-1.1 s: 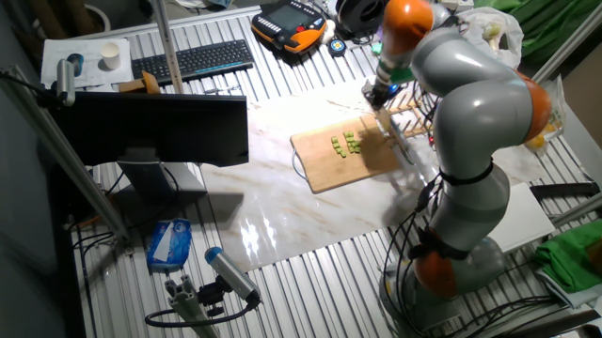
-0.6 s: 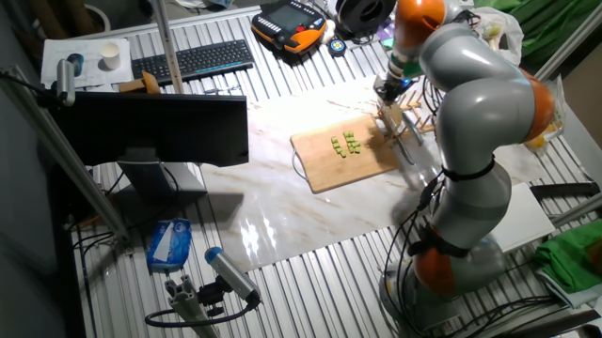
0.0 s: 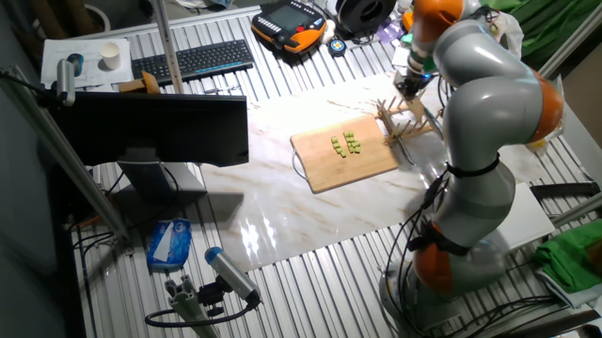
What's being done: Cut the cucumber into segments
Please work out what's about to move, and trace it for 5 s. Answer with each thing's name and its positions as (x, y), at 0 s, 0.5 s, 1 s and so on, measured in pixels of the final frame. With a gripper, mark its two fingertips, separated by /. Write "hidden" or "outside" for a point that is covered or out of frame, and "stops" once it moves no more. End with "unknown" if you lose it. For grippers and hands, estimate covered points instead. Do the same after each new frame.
steel kitchen cleaver: (417, 107) (427, 111) (424, 113) (418, 117) (413, 117) stops
robot gripper: (406, 99)/(411, 97) (415, 103)/(420, 101) (413, 105)/(418, 103) (408, 108)/(413, 106) (403, 110)/(408, 108) (399, 110)/(404, 108) (395, 111)/(402, 109) (396, 108)/(407, 106) (396, 104)/(413, 102) (390, 104)/(409, 101) (383, 104)/(402, 101)

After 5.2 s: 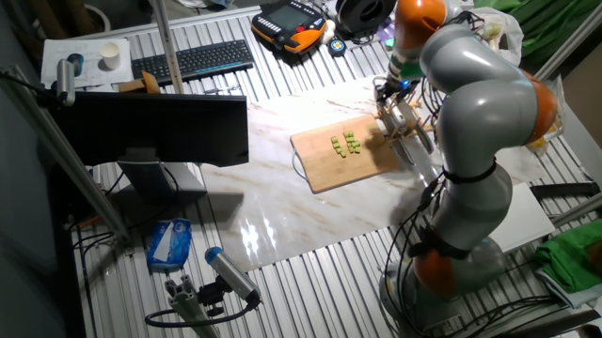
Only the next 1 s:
robot gripper: (380, 104)/(400, 100) (368, 113)/(387, 110) (358, 120)/(377, 118)

